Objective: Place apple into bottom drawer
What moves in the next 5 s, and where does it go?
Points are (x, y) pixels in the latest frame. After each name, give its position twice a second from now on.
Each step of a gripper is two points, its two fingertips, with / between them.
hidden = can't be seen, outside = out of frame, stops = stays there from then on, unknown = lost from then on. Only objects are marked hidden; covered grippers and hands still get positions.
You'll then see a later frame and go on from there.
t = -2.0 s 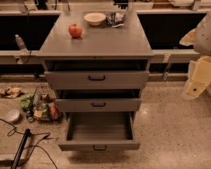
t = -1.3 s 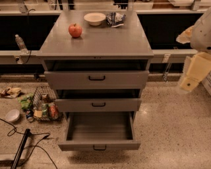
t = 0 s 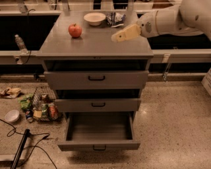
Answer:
red apple: (75, 31) (75, 31) (75, 31) (75, 31) (75, 31) (75, 31) (75, 31) (75, 31) (73, 31) (76, 31) (83, 33)
robot gripper: (112, 39)/(131, 23) (105, 42)/(124, 25) (98, 42)/(114, 25) (89, 41)/(105, 25) (82, 40)/(99, 24) (76, 39)/(94, 23) (70, 37)/(88, 23) (67, 38)/(82, 25) (68, 36)/(77, 27) (71, 36)/(80, 27) (78, 38)/(87, 29)

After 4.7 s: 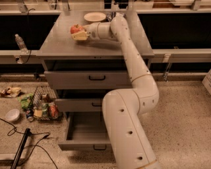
red apple: (77, 31) (86, 34) (95, 37) (99, 44) (102, 52) (105, 61) (106, 74) (106, 82) (105, 87) (101, 95) (96, 105)
robot gripper: (72, 36)/(81, 27) (81, 39)/(90, 30) (90, 42)/(99, 32) (94, 51)/(102, 39) (97, 59)/(105, 46) (100, 69)/(108, 55) (101, 82)/(108, 67) (102, 90)/(109, 76) (100, 95)/(107, 80) (96, 103)/(103, 88) (92, 113)/(99, 99)

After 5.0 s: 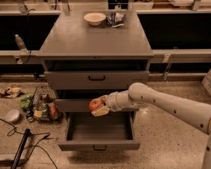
red apple: (96, 105) (97, 109) (99, 115) (100, 119) (98, 120) (96, 120) (97, 123) (97, 125) (99, 127) (103, 130) (116, 135)
robot gripper: (92, 113)/(99, 99) (93, 116)/(99, 102) (95, 123)/(100, 109) (96, 126)/(101, 112) (95, 128)/(99, 114) (93, 128)/(97, 114) (94, 130)/(98, 116) (95, 132)/(99, 119) (95, 134)/(100, 120) (95, 136)/(103, 121) (97, 137)/(105, 122)

